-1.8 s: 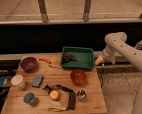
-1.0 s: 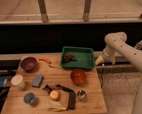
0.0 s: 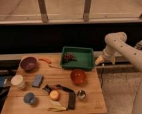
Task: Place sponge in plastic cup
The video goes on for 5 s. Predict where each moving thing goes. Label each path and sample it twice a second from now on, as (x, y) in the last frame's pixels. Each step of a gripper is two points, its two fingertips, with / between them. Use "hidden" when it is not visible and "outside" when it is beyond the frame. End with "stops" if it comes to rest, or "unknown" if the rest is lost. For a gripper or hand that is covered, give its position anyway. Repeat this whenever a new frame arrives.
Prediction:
robot's right gripper: (96, 65)/(110, 63) (96, 65)/(110, 63) (86, 63)/(99, 60) (70, 63)/(83, 58) (70, 63)/(83, 58) (67, 63)/(79, 57) (54, 62)/(65, 54) (47, 65)/(59, 57) (47, 67)/(58, 58) (41, 76)/(52, 67) (40, 78)/(50, 69)

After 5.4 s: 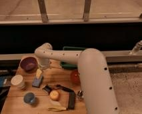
blue sponge: (38, 81) (38, 81) (38, 81) (38, 81) (38, 81) (37, 83) (39, 79) (42, 74) (43, 71) (40, 74) (33, 81)
robot's right gripper: (38, 79)/(48, 70) (33, 80)/(43, 70) (34, 82)/(44, 73) (35, 84)/(43, 75) (37, 81)/(40, 78) (38, 80)/(39, 79) (41, 74)/(41, 73) (43, 69)/(43, 68) (46, 64)/(46, 64) (43, 68)/(43, 68) (33, 78)/(33, 77)

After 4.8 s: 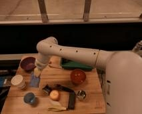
blue sponge: (35, 80) (31, 84) (30, 85) (28, 87) (27, 89) (28, 91) (29, 92) (29, 93) (29, 95) (28, 96) (27, 97)
robot's right gripper: (37, 74)/(37, 74) (32, 78)/(32, 78) (32, 79)/(32, 78) (27, 82)/(28, 81) (27, 84)/(27, 83) (27, 85)/(27, 84) (28, 85)/(29, 84) (30, 86)/(30, 85) (29, 87)/(30, 86) (28, 89)/(29, 88) (26, 92)/(29, 86)

